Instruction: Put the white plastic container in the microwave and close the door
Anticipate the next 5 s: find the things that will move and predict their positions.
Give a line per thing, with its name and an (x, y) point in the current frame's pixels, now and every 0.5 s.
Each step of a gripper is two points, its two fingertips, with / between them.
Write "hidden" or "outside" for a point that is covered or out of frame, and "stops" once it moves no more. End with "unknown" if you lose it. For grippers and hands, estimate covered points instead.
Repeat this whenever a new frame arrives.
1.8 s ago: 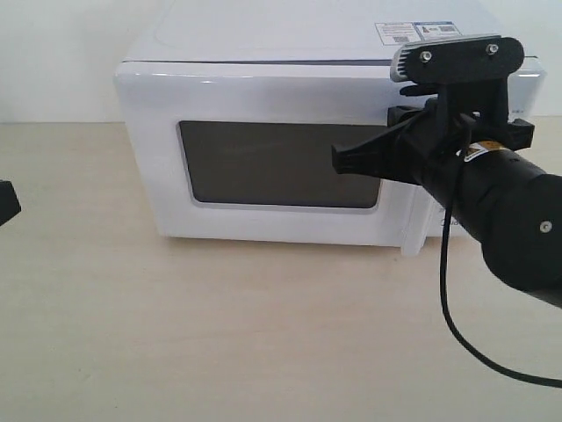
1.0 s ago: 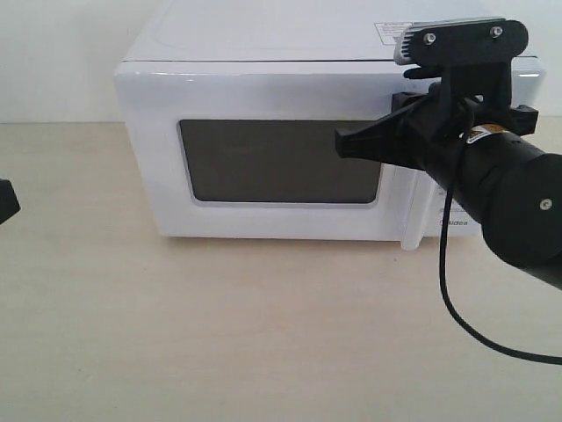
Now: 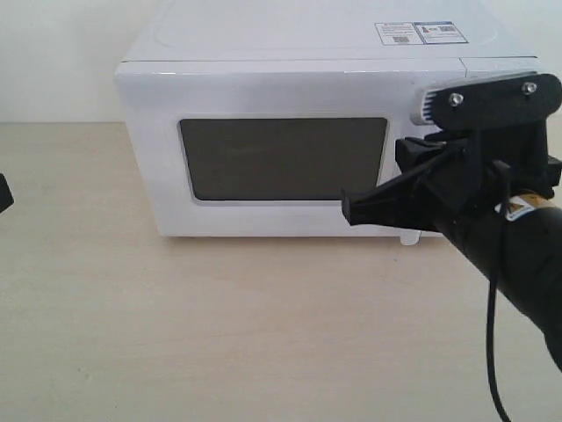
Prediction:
robot's right gripper: (403, 147)/(403, 147) (411, 149)/(412, 149) (410, 150)/(410, 150) (469, 98)/(469, 98) outside outside outside outside outside outside outside

